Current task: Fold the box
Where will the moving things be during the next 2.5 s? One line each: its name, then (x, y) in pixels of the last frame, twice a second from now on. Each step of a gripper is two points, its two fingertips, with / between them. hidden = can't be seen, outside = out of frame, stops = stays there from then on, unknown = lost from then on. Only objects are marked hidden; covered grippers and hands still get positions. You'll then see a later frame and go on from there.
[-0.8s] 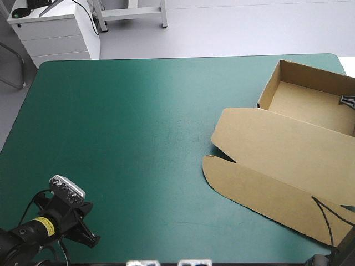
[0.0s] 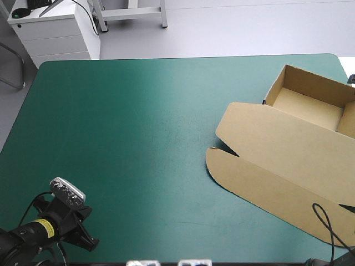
left gripper: (62, 198)/(88, 216) (62, 199)/(87, 217) (62, 199)/(87, 216) (64, 199)/(90, 217) (64, 202)/(91, 220) (64, 206)/(92, 223)
right gripper: outside (328, 88)/(353, 87) (297, 135)/(333, 128) (305, 200)/(341, 193) (305, 211)/(342, 205) (305, 221)/(342, 216)

